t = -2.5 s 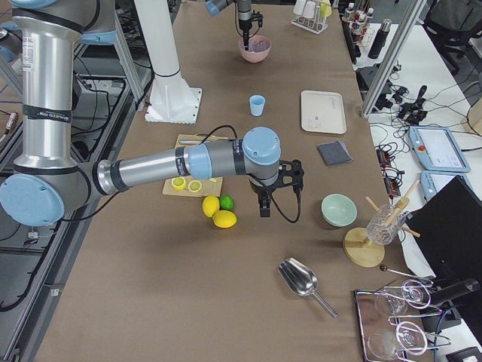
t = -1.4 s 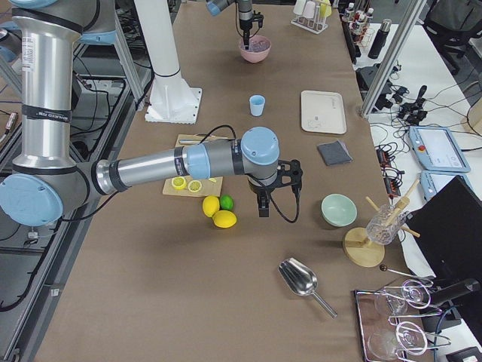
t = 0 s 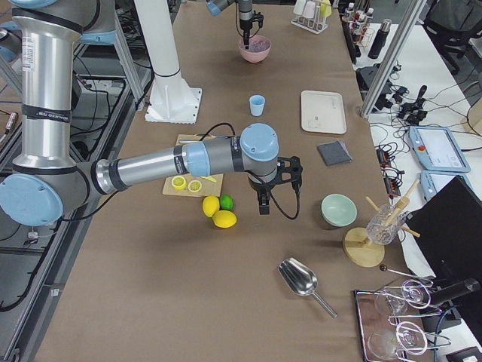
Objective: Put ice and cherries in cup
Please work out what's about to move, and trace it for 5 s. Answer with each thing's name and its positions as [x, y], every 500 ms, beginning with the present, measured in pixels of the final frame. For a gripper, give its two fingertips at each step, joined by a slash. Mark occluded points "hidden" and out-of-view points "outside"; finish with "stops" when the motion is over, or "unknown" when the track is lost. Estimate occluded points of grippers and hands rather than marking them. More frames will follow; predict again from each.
clear ice cube: [248, 48] [248, 48] [248, 48] [252, 45] [257, 40] [264, 45] [270, 56] [261, 79] [258, 92] [258, 95] hidden
robot's left gripper: [247, 49]/[246, 53] [247, 50]/[247, 53] [247, 51]/[247, 53] [247, 50]/[247, 52] [254, 42]/[254, 44] [271, 41]/[270, 42] [270, 57]/[270, 57] [259, 83]/[259, 84] [259, 94]/[259, 96] [258, 97]/[258, 98] [255, 96]/[255, 99]

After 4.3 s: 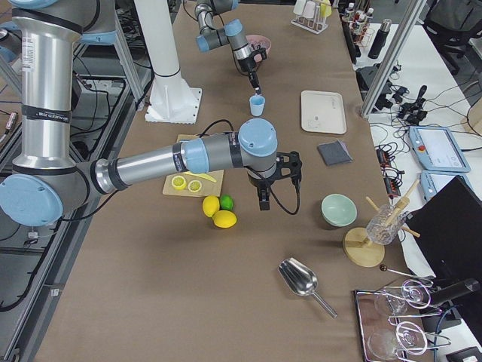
robot's left gripper: [259, 96]/[259, 97] [256, 97]/[256, 99] [259, 90]/[258, 96] [279, 66]/[278, 73] [296, 31]/[296, 38] [301, 5]/[301, 13] [300, 1]/[300, 9] stops
robot's right gripper: [263, 179]/[265, 205] [263, 180]/[264, 206] [262, 180]/[264, 206] [274, 159]/[276, 183] [276, 123]/[280, 142] [255, 120]/[262, 135] [247, 132]/[259, 144] [246, 142]/[260, 153] [247, 148]/[260, 159] [247, 151]/[260, 162] [248, 154]/[257, 162]

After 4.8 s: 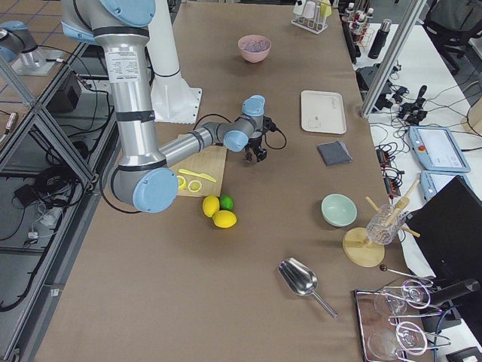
dark red cherries: [249, 157] [249, 157] [249, 157] [249, 157] [249, 156] [249, 156] [252, 151] [258, 136] [265, 112] [264, 102] [259, 98]
robot's right gripper: [247, 153]/[259, 162] [248, 154]/[257, 162] [247, 155]/[255, 162] [245, 155]/[254, 163] [245, 158]/[252, 163] [247, 158]/[250, 161] [248, 150]/[251, 153] [256, 132]/[259, 135] [262, 108]/[265, 111] [258, 90]/[260, 93] [250, 89]/[253, 92]

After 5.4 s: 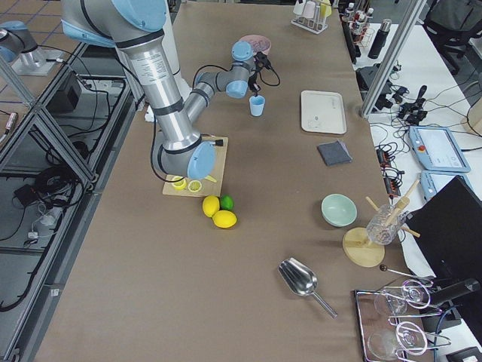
robot's left gripper: outside/[300, 7] outside/[300, 7] outside/[300, 7] outside/[301, 7] outside/[299, 8] outside/[302, 7] outside/[294, 7] outside outside stops
robot's right gripper: [251, 89]/[254, 92] [254, 93]/[256, 96] [255, 96]/[258, 99] [253, 91]/[260, 102] [264, 94]/[271, 109] [279, 120]/[285, 137] [278, 175]/[287, 194] [266, 215]/[273, 239] [260, 222]/[263, 248] [254, 239]/[253, 267] [252, 243]/[250, 272]

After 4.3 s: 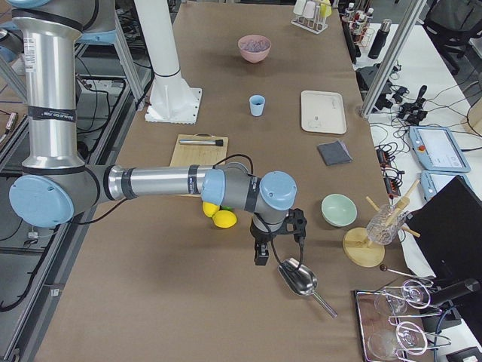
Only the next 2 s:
robot's right gripper: [257, 233]/[258, 260] [252, 243]/[250, 271] [254, 242]/[252, 271] [255, 241]/[254, 270] [256, 239]/[255, 267]

